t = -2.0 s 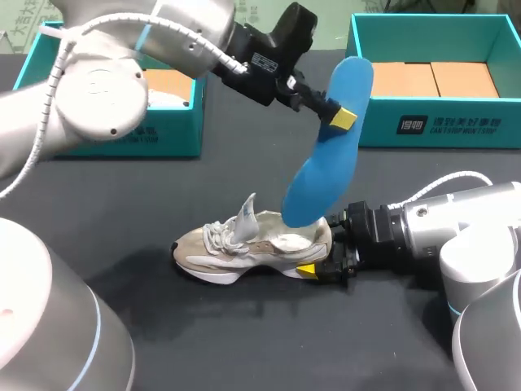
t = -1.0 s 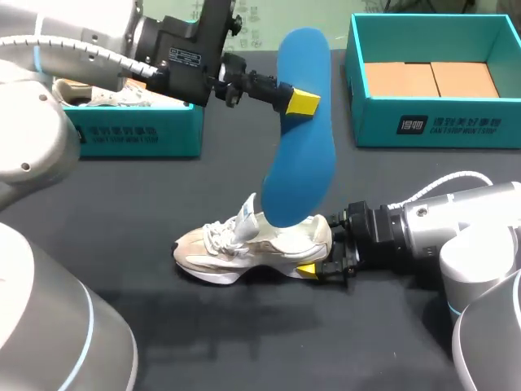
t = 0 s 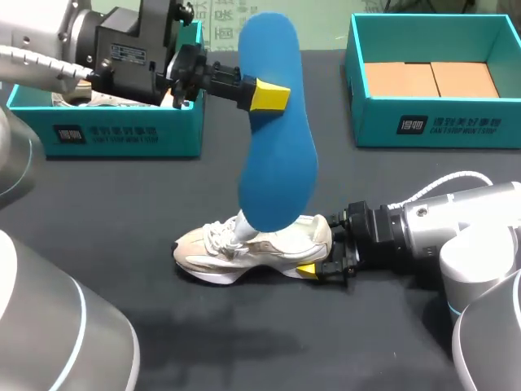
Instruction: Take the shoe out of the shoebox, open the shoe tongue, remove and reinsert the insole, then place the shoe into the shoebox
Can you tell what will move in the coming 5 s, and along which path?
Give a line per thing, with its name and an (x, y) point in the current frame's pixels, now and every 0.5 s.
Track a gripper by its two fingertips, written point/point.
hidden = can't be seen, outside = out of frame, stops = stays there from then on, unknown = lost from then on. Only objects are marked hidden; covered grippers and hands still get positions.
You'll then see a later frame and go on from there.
blue and black insole: (276, 126) (265, 124) stops
robot's left gripper: (289, 94)/(289, 96) (278, 96)/(278, 98) (279, 92)/(279, 93) stops
robot's right gripper: (299, 269)/(298, 234) (299, 269)/(298, 234) (299, 269)/(299, 234) (301, 270)/(302, 233) (307, 269)/(306, 232) (313, 267)/(313, 232) (322, 264)/(322, 229) (326, 261)/(327, 226) (319, 258)/(319, 223) (319, 259)/(322, 224) (314, 256)/(316, 219)

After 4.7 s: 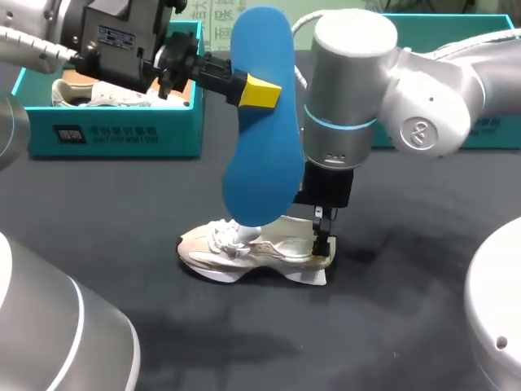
white and beige sneaker: (258, 248) (258, 248) (258, 248) (258, 248) (258, 248) (258, 248) (258, 245) (258, 241) (261, 238) (266, 235) (270, 237)
robot's right gripper: (319, 259)/(322, 224) (312, 257)/(314, 217) (311, 243)/(311, 204) (298, 233)/(296, 196) (289, 237)/(287, 202) (285, 235)/(284, 211) (284, 233)/(283, 221) (284, 227)/(284, 225) (287, 223)/(288, 220) (295, 224)/(296, 222) (296, 235)/(298, 234)

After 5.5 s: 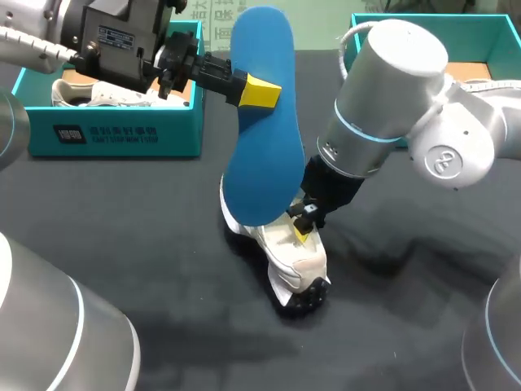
blue and black insole: (265, 121) (265, 121) (265, 121) (265, 121) (265, 121) (265, 121) (260, 101) (251, 75) (244, 84) (236, 93) (232, 106)
robot's left gripper: (279, 92)/(279, 94) (279, 92)/(279, 94) (279, 92)/(279, 94) (279, 92)/(279, 94) (279, 92)/(279, 94) (279, 92)/(279, 94) (280, 88)/(280, 90) (253, 40)/(253, 44) (245, 50)/(245, 55) (239, 82)/(239, 87) (246, 118)/(245, 121)
robot's right gripper: (299, 237)/(302, 236) (294, 244)/(297, 243) (295, 251)/(298, 251) (299, 251)/(302, 251) (286, 249)/(307, 249) (271, 242)/(311, 244) (292, 233)/(327, 237) (301, 207)/(328, 219) (313, 203)/(335, 218) (327, 182)/(341, 202) (332, 164)/(339, 189)

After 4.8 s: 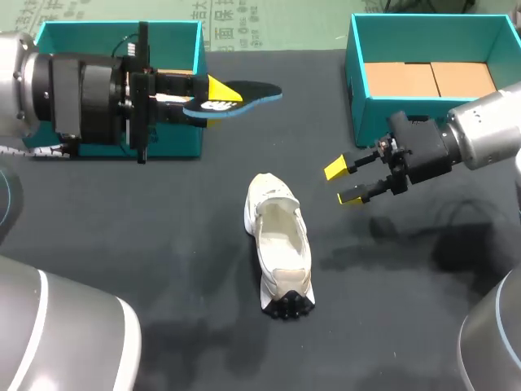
blue and black insole: (232, 99) (233, 117) (240, 134) (236, 157) (241, 161) (248, 161) (258, 152) (261, 157) (264, 161) (271, 162) (278, 164)
robot's left gripper: (241, 100)/(241, 104) (240, 127)/(240, 130) (248, 150)/(247, 153) (239, 176)/(239, 178) (243, 182)/(243, 184) (249, 183)/(249, 185) (264, 169)/(264, 171) (269, 170)/(269, 172) (273, 177)/(273, 179) (280, 179)/(280, 180) (286, 181)/(286, 182)
robot's right gripper: (327, 176)/(339, 198) (336, 155)/(339, 182) (336, 152)/(338, 181) (334, 146)/(333, 177) (332, 141)/(328, 173) (327, 135)/(323, 168) (319, 133)/(314, 166) (315, 130)/(311, 162) (293, 127)/(293, 159) (284, 133)/(285, 156) (280, 137)/(280, 150)

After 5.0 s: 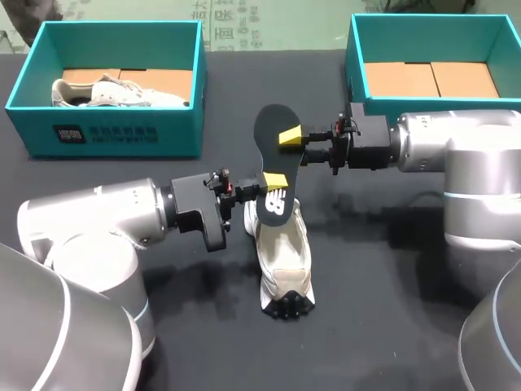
robot's left gripper: (286, 181)/(286, 182) (285, 183)/(285, 185) (284, 185)/(284, 187) (281, 176)/(280, 187) (241, 146)/(234, 173) (220, 133)/(211, 162) (233, 109)/(208, 135) (248, 90)/(214, 110) (261, 74)/(220, 91) (293, 59)/(245, 71) (317, 68)/(265, 74)
robot's right gripper: (280, 137)/(280, 150) (279, 140)/(279, 149) (278, 143)/(278, 146) (278, 144)/(278, 147) (280, 150)/(280, 153) stops

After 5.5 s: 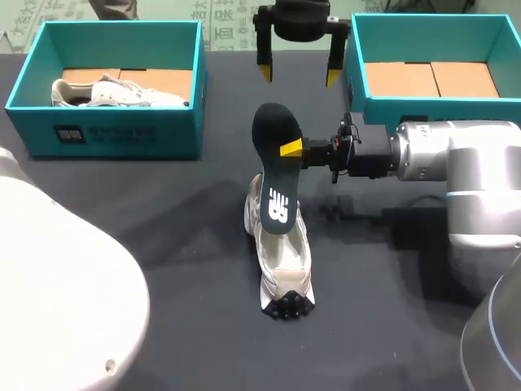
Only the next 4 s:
blue and black insole: (278, 166) (278, 166) (278, 166) (278, 166) (278, 166) (278, 166) (276, 169) (272, 175) (272, 176)
robot's left gripper: (325, 80)/(273, 77) (314, 76)/(262, 77) (281, 80)/(231, 92) (256, 71)/(217, 95) (241, 103)/(211, 134) (233, 119)/(213, 152) (249, 125)/(237, 160) (266, 134)/(258, 162) (270, 140)/(266, 157)
robot's right gripper: (280, 150)/(280, 153) (280, 150)/(280, 153) (280, 150)/(280, 153) (281, 150)/(280, 153) (281, 149)/(281, 153) (281, 149)/(281, 153) (278, 153)/(278, 157) (274, 158)/(273, 161) (273, 158)/(273, 161)

